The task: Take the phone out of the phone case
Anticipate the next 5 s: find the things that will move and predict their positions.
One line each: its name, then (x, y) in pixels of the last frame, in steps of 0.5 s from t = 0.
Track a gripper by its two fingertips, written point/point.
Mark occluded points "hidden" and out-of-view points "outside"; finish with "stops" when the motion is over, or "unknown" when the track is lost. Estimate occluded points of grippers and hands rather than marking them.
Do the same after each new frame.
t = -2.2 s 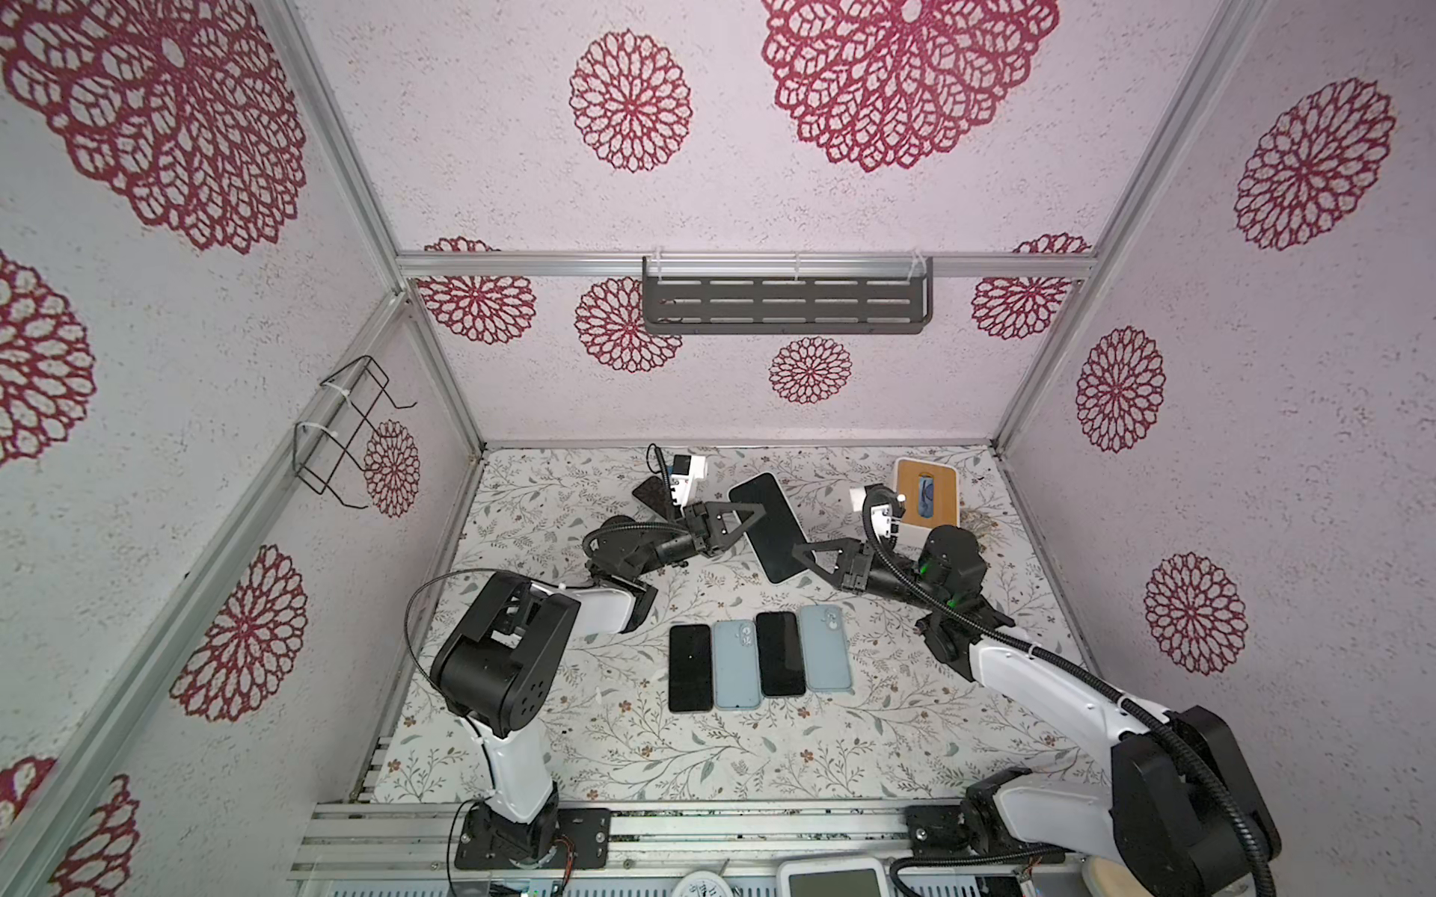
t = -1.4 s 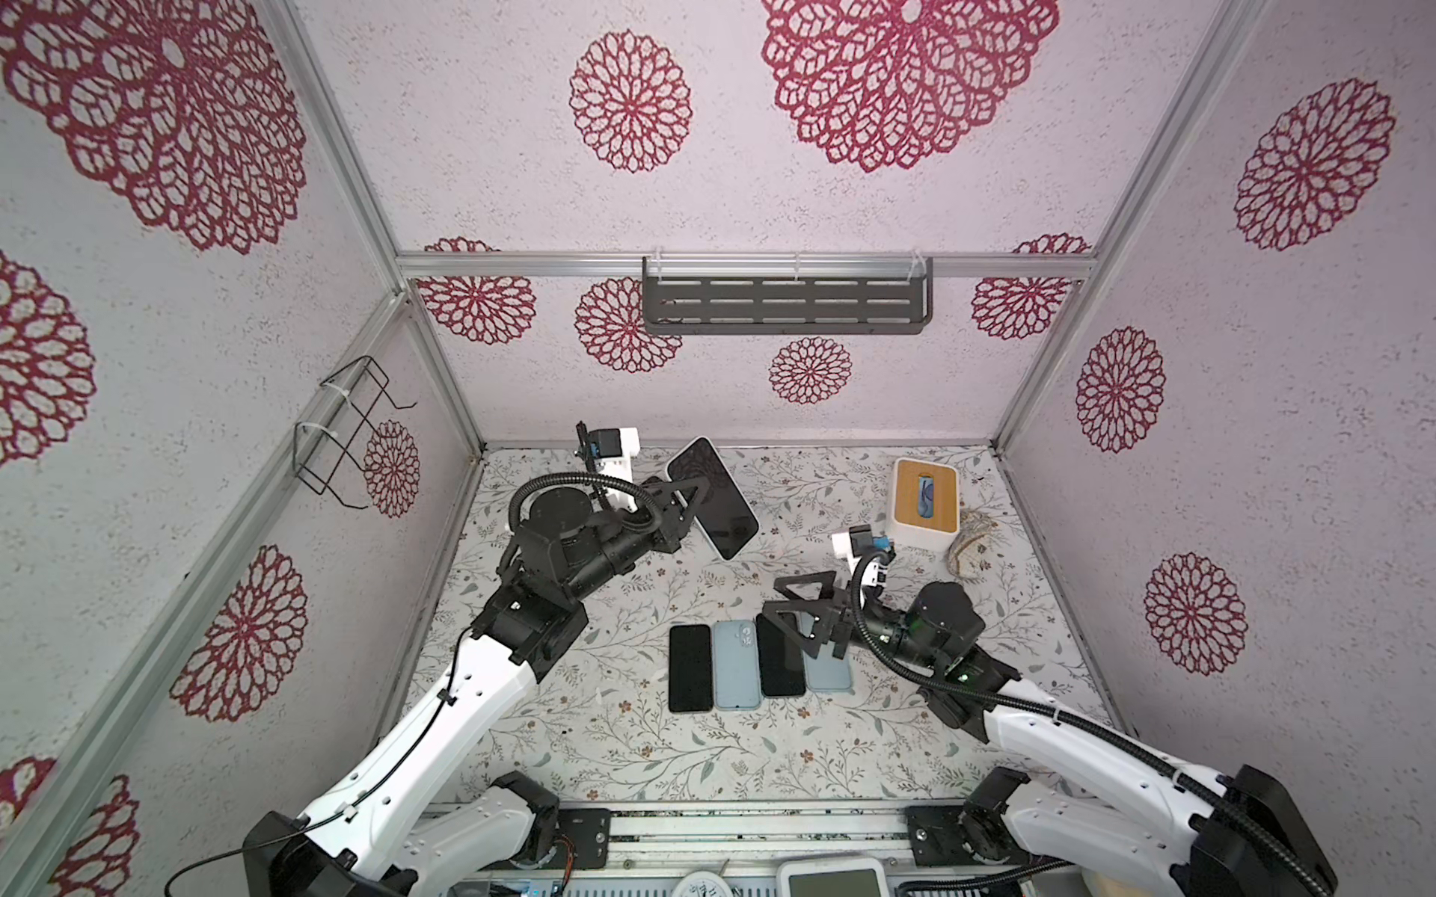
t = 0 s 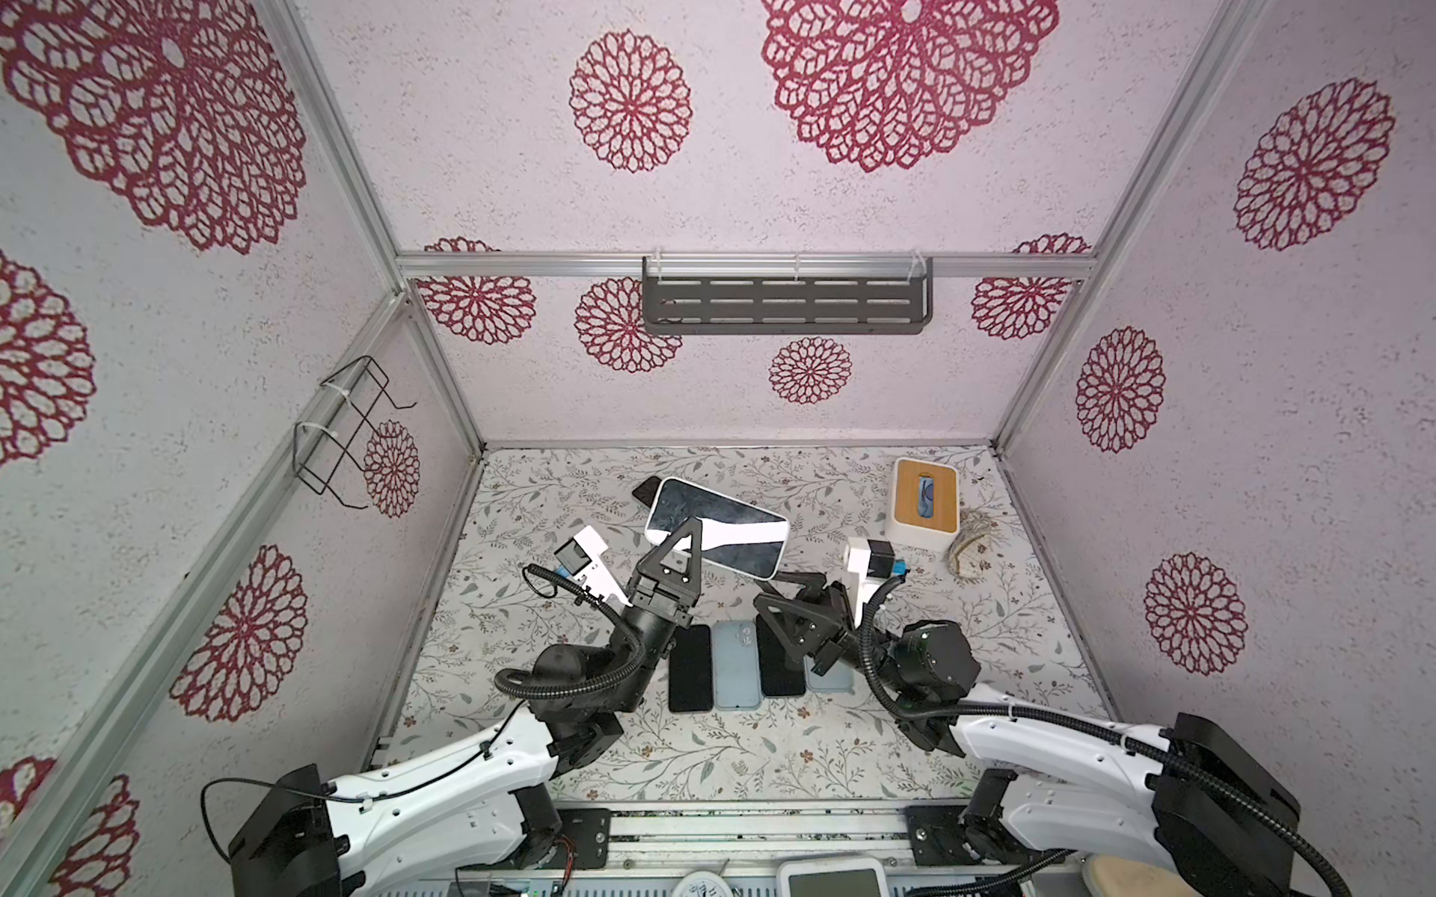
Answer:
black phone: (716, 527) (721, 532) (723, 533) (728, 534) (736, 549) (740, 549) (743, 549) (747, 547) (750, 544) (755, 541) (767, 553)
light blue phone case: (716, 527) (721, 532) (723, 533) (728, 534) (736, 549) (740, 549) (743, 549) (747, 547) (750, 544) (755, 541) (767, 553)
robot's left gripper: (697, 521)/(698, 521) (700, 525)/(701, 526) (701, 526)/(702, 527) (712, 522)/(713, 521) (719, 536)/(722, 535) (723, 531)/(726, 530) (723, 535)/(725, 535) (726, 534)/(727, 534) (728, 530)/(729, 531) (738, 533)/(740, 532) (746, 524)/(748, 523)
robot's right gripper: (755, 600)/(755, 577) (757, 596)/(757, 581) (761, 589)/(761, 583) (767, 596)/(768, 590) (768, 601)/(772, 591) (769, 641)/(772, 604) (784, 622)/(782, 592) (781, 611)/(780, 599) (784, 607)/(783, 600) (785, 612)/(786, 604) (784, 601)/(786, 595)

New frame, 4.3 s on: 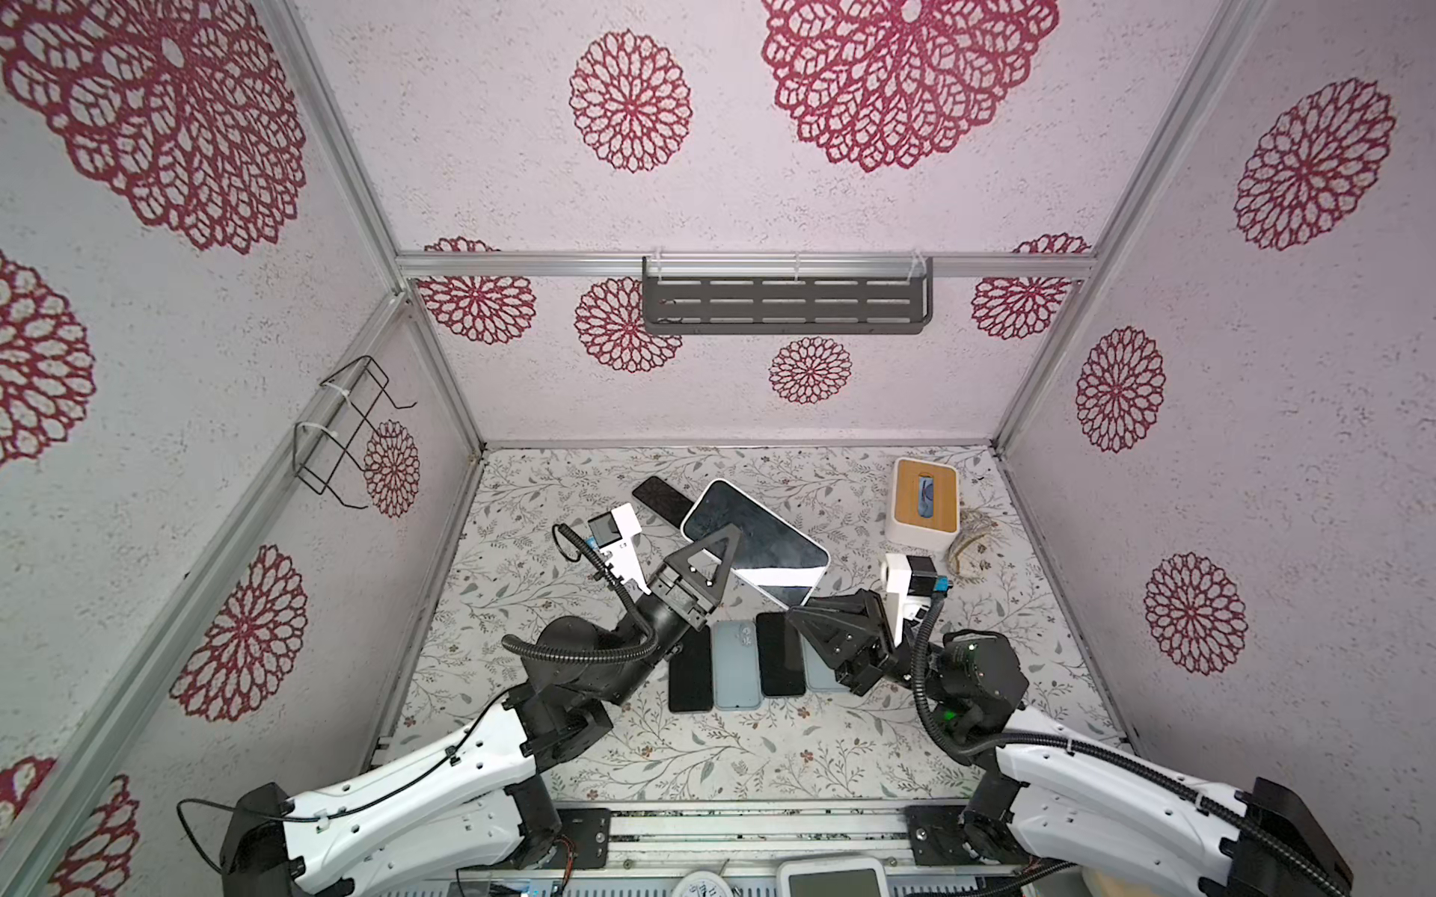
black phone: (754, 543) (756, 538) (783, 576) (700, 554) (720, 597) (722, 601) (727, 599) (729, 598) stops
light blue phone case: (754, 543) (756, 538) (783, 576) (700, 554) (720, 597) (722, 601) (727, 599) (729, 598) stops
robot's left gripper: (737, 530)/(738, 530) (742, 527)/(744, 525) (763, 553)/(766, 552) (693, 524)/(696, 525) (723, 572)/(726, 575) (726, 578)/(728, 582) (732, 577)/(735, 582) stops
robot's right gripper: (788, 610)/(788, 603) (784, 605)/(785, 598) (797, 592)/(800, 587) (803, 645)/(814, 611) (761, 667)/(761, 632) (755, 673)/(751, 639) (748, 668)/(743, 636) (743, 661)/(740, 645) stops

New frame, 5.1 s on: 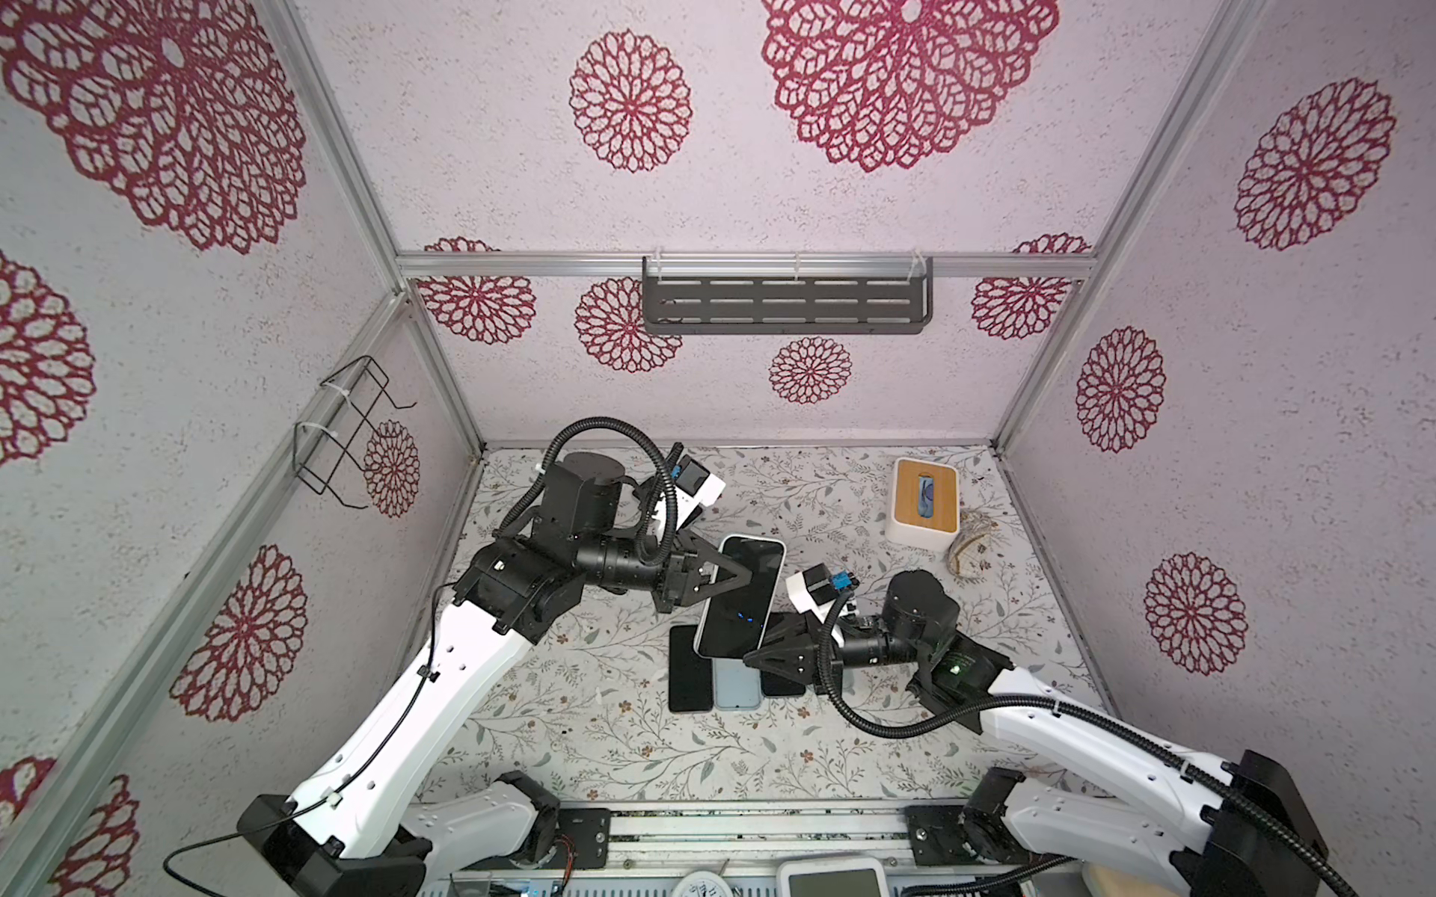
black phone: (740, 597) (747, 581) (750, 576) (753, 565) (754, 555) (755, 552) (756, 548) (761, 551) (765, 550) (774, 553) (785, 568)
light blue phone case: (740, 597) (747, 581) (750, 576) (753, 565) (754, 555) (755, 552) (756, 548) (761, 551) (765, 550) (774, 553) (785, 568)
robot's left gripper: (745, 570)/(748, 574) (756, 554)/(759, 555) (763, 549)/(765, 550) (761, 542)/(764, 541) (757, 539)/(759, 537) (744, 515)/(745, 514) (748, 513)/(749, 512) (758, 518)/(759, 517) (762, 520)/(763, 519) (772, 521)/(773, 521) (790, 542)/(791, 541)
robot's right gripper: (744, 662)/(743, 654) (744, 652)/(743, 644) (745, 648)/(746, 639) (748, 640)/(750, 627) (765, 622)/(780, 594) (794, 624)/(803, 604) (771, 634)/(775, 617) (767, 627)/(771, 610) (772, 620)/(775, 604) (780, 619)/(781, 604) (795, 600)/(795, 591)

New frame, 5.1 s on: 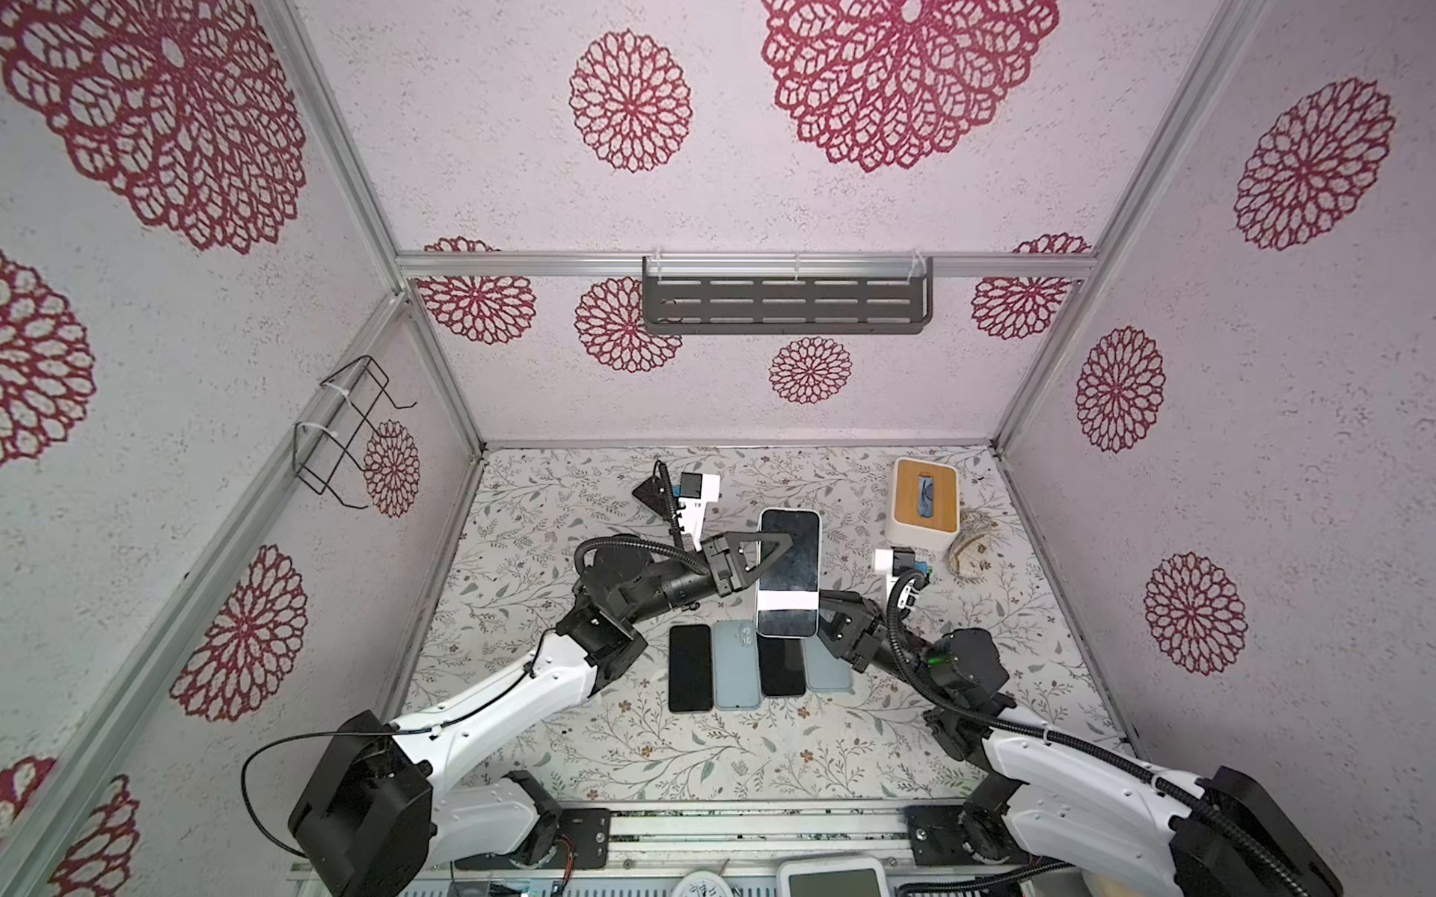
black phone: (788, 572) (785, 581) (785, 592) (787, 594) (788, 597) (788, 597) hidden hidden (740, 557) (669, 570) (678, 592)
light blue phone case: (788, 572) (785, 581) (785, 599) (787, 601) hidden hidden hidden hidden (787, 593) (747, 574) (734, 581)
robot's left gripper: (789, 542)/(790, 541) (778, 546)/(787, 542) (738, 554)/(770, 545) (760, 573)/(804, 598) (781, 605)/(811, 645) (783, 607)/(801, 634) (792, 612)/(796, 618) (784, 608)/(788, 614) (726, 568)/(731, 573) (672, 577)/(676, 582) (689, 595)/(692, 600)
robot's right gripper: (796, 600)/(796, 593) (802, 607)/(802, 607) (803, 615)/(803, 615) (801, 617)/(802, 617) (802, 616)/(803, 616) (803, 615)/(803, 616) (803, 615)/(803, 615) (802, 618)/(802, 618) (805, 623)/(805, 624) (768, 594)/(769, 595) (754, 599)/(754, 600)

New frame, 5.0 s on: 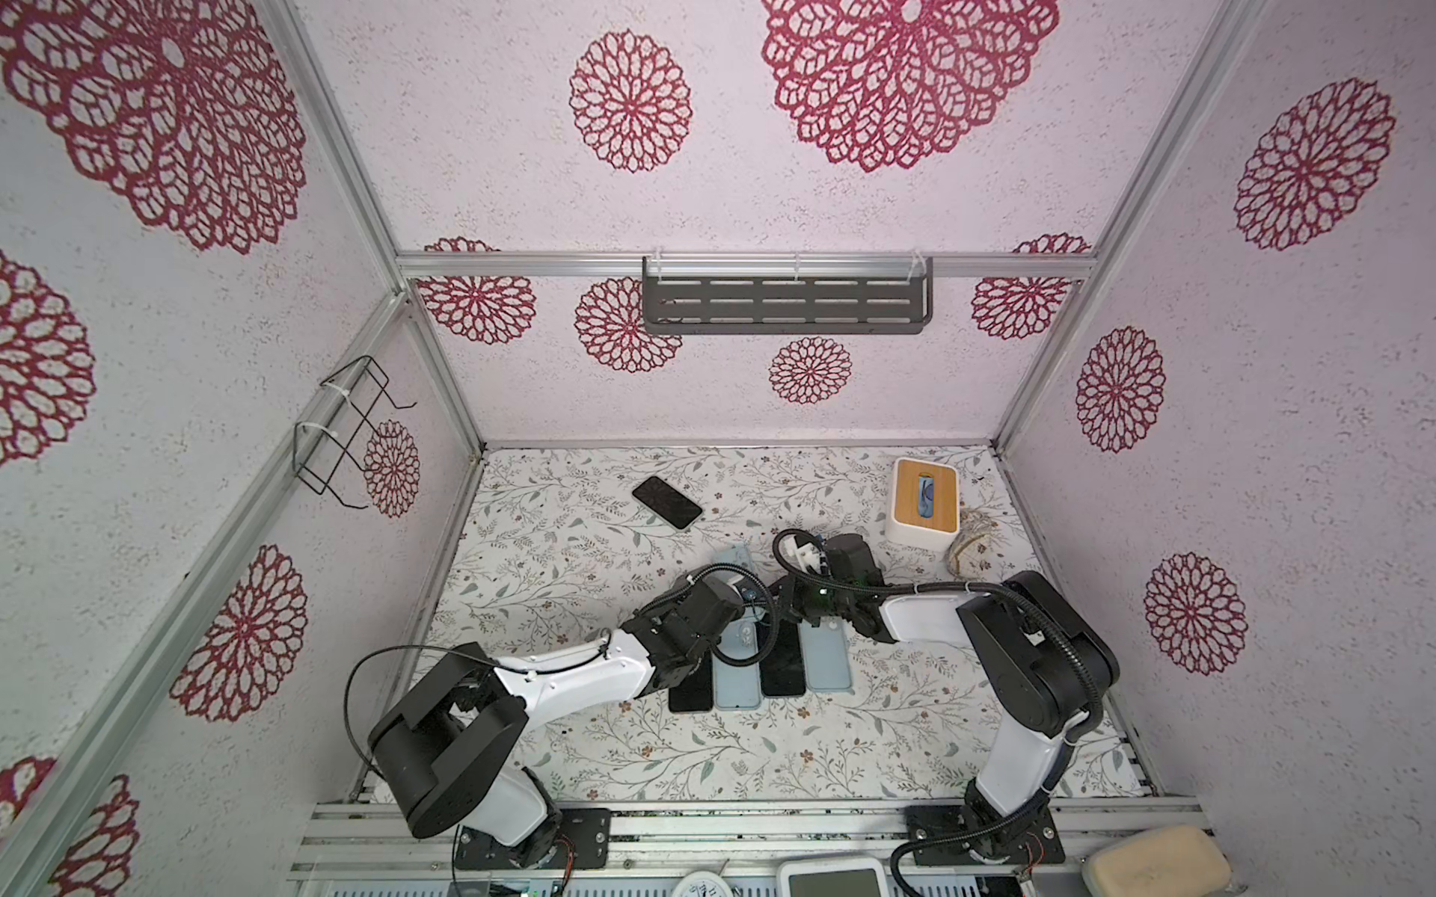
robot's left gripper: (689, 595)/(692, 600) (696, 591)/(698, 596) (693, 605)/(699, 618) (687, 592)/(701, 620) (629, 558)/(679, 584) (615, 599)/(671, 592) (638, 618)/(686, 598) (655, 620)/(697, 599) (674, 620)/(714, 599) (642, 601)/(686, 579) (622, 513)/(671, 493)
robot's right gripper: (754, 599)/(754, 600) (751, 597)/(752, 597) (751, 596)/(752, 597) (749, 590)/(755, 595) (737, 576)/(761, 592) (743, 579)/(776, 593) (729, 572)/(765, 581) (725, 581)/(761, 591) (719, 578)/(755, 590) (724, 574)/(761, 585) (746, 546)/(790, 540)

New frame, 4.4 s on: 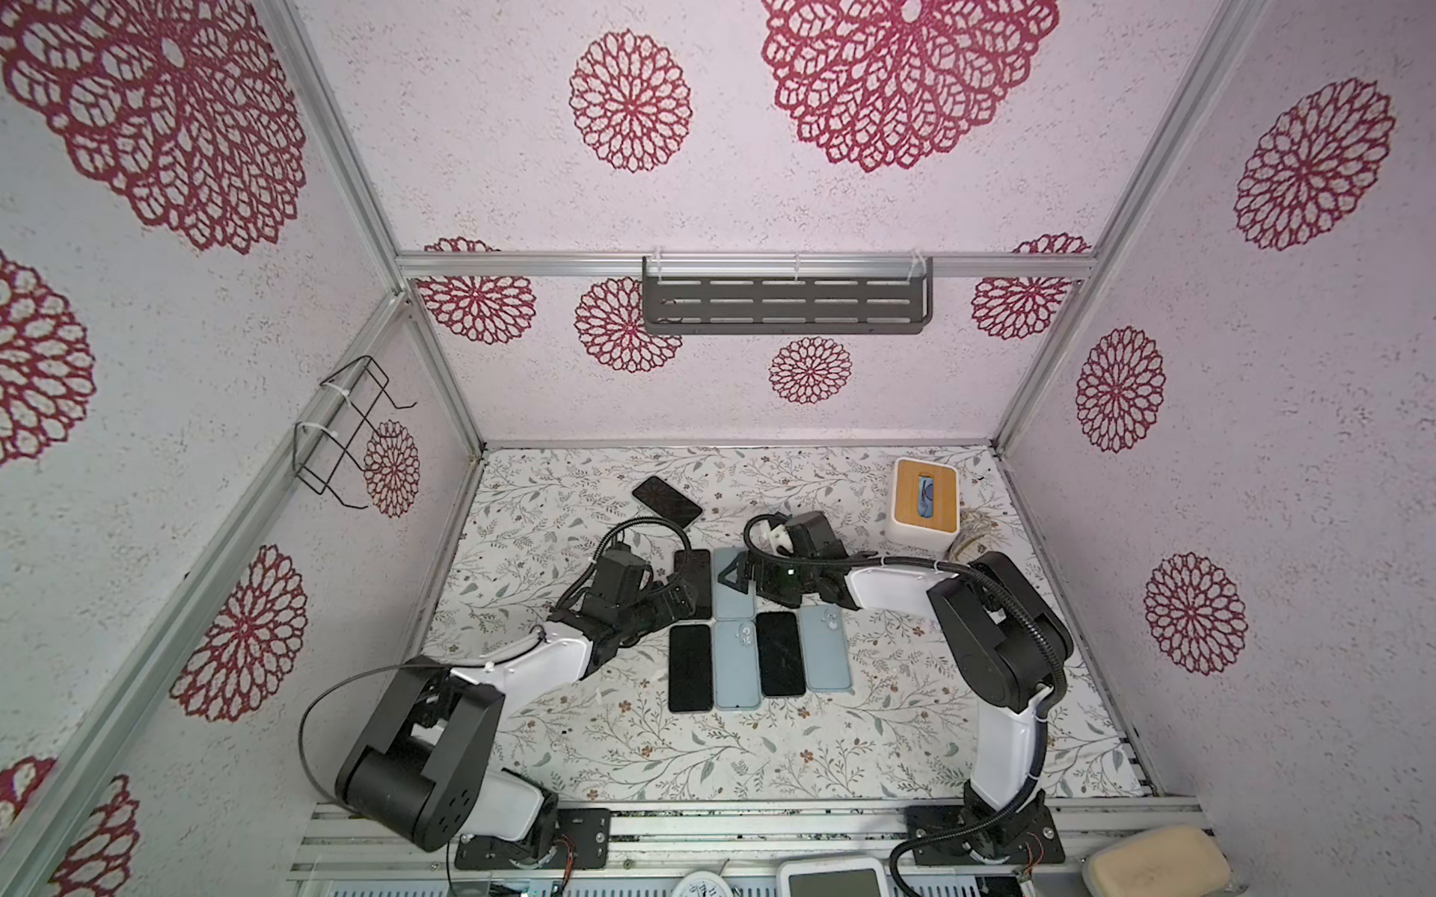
robot's left gripper: (653, 615)/(695, 593) (618, 516)/(668, 497) (630, 514)/(674, 490) (643, 527)/(682, 499) (660, 526)/(696, 498) (663, 523)/(701, 498) (658, 528)/(699, 508) (644, 537)/(687, 520) (630, 549)/(674, 532) (607, 570)/(653, 552) (640, 533)/(686, 514)
robot's right gripper: (721, 577)/(757, 589) (743, 543)/(786, 540) (754, 570)/(798, 561) (759, 576)/(802, 564) (758, 575)/(800, 561) (755, 569)/(797, 553) stops

